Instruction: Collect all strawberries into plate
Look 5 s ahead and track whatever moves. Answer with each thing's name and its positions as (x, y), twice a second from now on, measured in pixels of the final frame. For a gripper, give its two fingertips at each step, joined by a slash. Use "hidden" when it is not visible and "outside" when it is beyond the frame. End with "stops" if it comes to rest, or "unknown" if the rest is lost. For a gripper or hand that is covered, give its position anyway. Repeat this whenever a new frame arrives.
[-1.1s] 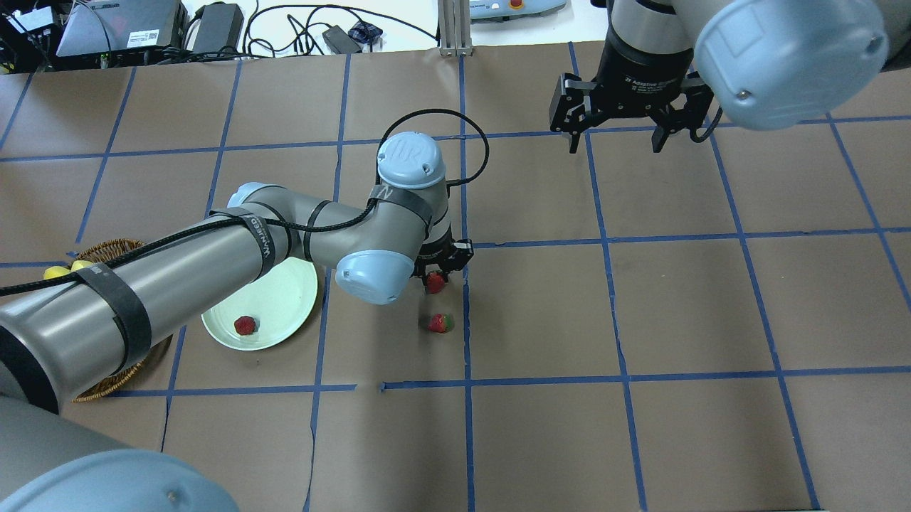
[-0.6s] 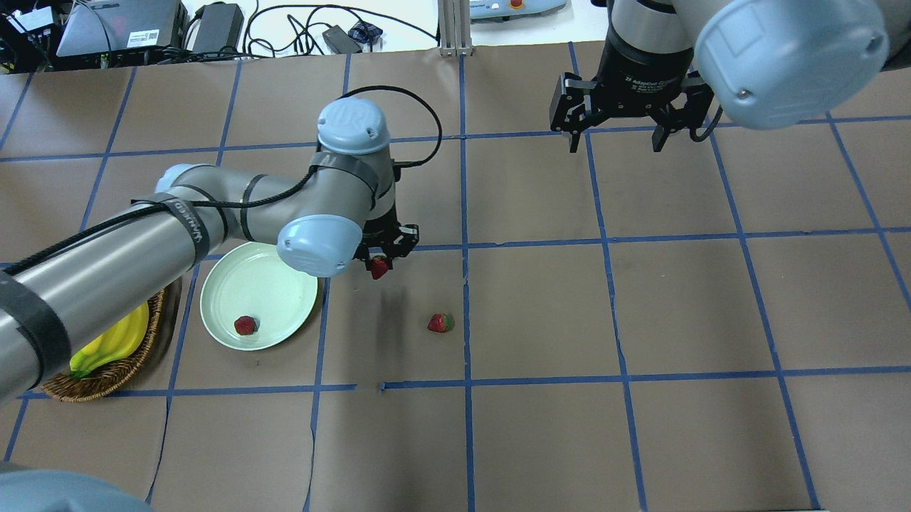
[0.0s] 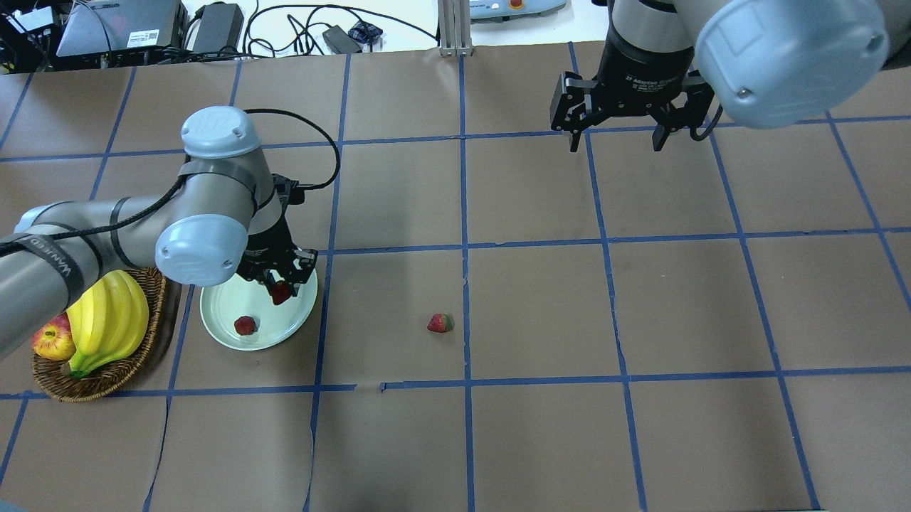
red strawberry: (280, 292) (277, 300) hidden hidden hidden hidden hidden (300, 284) stops
red strawberry: (440, 323) (440, 323) (440, 323) (440, 323) (440, 323) (440, 323) (437, 318) (413, 301) (328, 275) (273, 288) (260, 308)
robot's left gripper: (277, 293)/(296, 293) (257, 317)/(287, 317) (320, 295)/(373, 290) (411, 302)/(461, 289) (420, 323)/(468, 311) (423, 328)/(458, 320) (429, 328)/(451, 323) (405, 305)/(427, 302) (314, 278)/(337, 276) (245, 291)/(268, 288) (219, 278)/(272, 273)

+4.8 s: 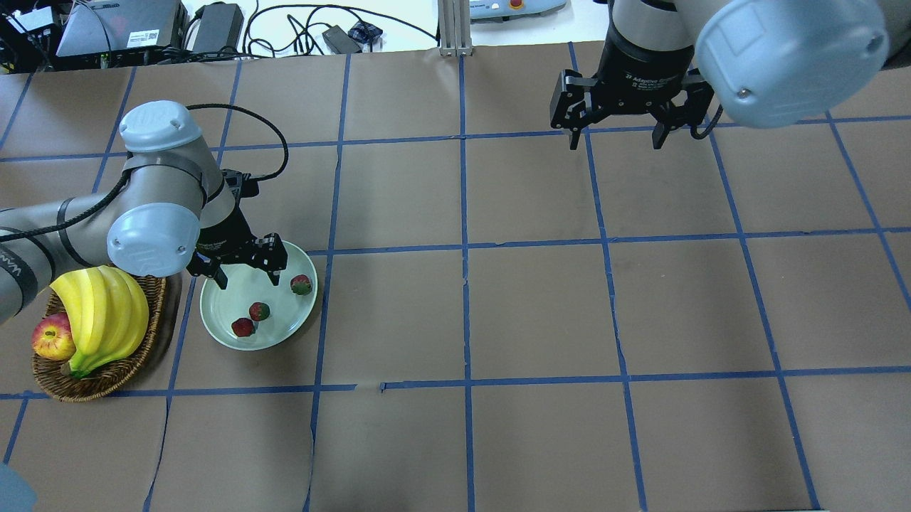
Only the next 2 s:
robot's left gripper: (227, 289)/(272, 284) (208, 237)/(267, 233) (238, 162)/(307, 161) (279, 135)/(351, 132) (277, 131)/(349, 125)

